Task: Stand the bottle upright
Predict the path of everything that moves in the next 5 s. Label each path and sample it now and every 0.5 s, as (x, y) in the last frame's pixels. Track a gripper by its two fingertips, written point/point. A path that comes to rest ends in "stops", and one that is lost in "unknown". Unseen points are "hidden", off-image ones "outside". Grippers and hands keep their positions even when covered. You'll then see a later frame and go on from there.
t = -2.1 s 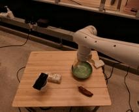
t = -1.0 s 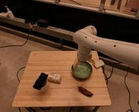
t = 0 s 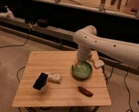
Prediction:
robot's right gripper: (93, 66)/(76, 69) (88, 61)/(74, 67) (81, 55)/(70, 65) (78, 55)/(68, 66) (73, 56)/(68, 69) (74, 58)/(71, 70) (74, 58)/(70, 70) (63, 58)/(60, 70) (58, 61)/(55, 73) (57, 63)/(54, 75) (56, 65)/(53, 77)

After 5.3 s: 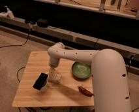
clear plastic bottle with white cap: (51, 78) (51, 78) (51, 78) (51, 78) (51, 78) (51, 78) (52, 78) (52, 78) (51, 78) (51, 77) (51, 75)
robot's right gripper: (55, 66)/(52, 78) (54, 67)/(51, 79) (52, 67)/(49, 79) (51, 69)/(49, 80) (52, 69)/(49, 81) (53, 70)/(50, 82) (53, 70)/(50, 82) (52, 71)/(49, 83) (51, 71)/(48, 83) (51, 72)/(48, 82) (51, 74)/(50, 78)

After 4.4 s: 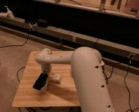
clear plastic bottle with white cap: (51, 78) (51, 75) (51, 73) (56, 69) (56, 64) (55, 61) (53, 60) (53, 60) (53, 60) (52, 60) (55, 61)
robot's right gripper: (51, 71)/(48, 83) (51, 74)/(50, 79) (51, 73)/(50, 77) (56, 67)/(54, 71) (58, 62)/(56, 66) (57, 59)/(56, 64) (56, 60)/(56, 64) (56, 61)/(56, 62) (55, 61)/(55, 62) (54, 61)/(54, 62) (58, 62)/(58, 63)

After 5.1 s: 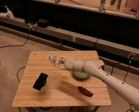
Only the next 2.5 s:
clear plastic bottle with white cap: (55, 61) (56, 62) (55, 66) (55, 67) (57, 66) (60, 66)
robot's right gripper: (58, 63)/(58, 64) (58, 63)/(58, 64) (58, 69)/(58, 70) (58, 69)/(58, 70) (60, 67)/(60, 68) (63, 67)/(63, 68)

